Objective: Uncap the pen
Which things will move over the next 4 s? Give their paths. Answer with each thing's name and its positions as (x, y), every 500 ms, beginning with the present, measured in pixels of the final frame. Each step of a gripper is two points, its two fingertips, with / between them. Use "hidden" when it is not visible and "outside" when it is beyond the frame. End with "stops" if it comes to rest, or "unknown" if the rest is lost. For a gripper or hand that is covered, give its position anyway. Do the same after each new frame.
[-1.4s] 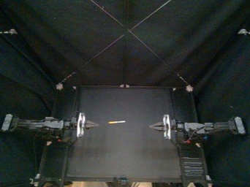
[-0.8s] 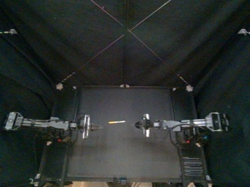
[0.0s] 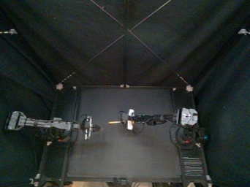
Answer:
white pen with orange cap: (117, 122) (117, 122) (117, 122) (115, 124) (112, 126) (110, 127) (109, 127) stops
robot's left gripper: (102, 130)/(102, 130) (102, 129)/(102, 130) (102, 126)/(102, 130) (102, 122)/(102, 131) (102, 118)/(103, 126) (102, 120)/(102, 128) (102, 122)/(102, 130) (101, 123)/(101, 130) (101, 124)/(101, 128)
robot's right gripper: (124, 126)/(124, 119) (126, 127)/(127, 121) (126, 127)/(127, 123) (123, 128)/(123, 125) (120, 132)/(120, 128) stops

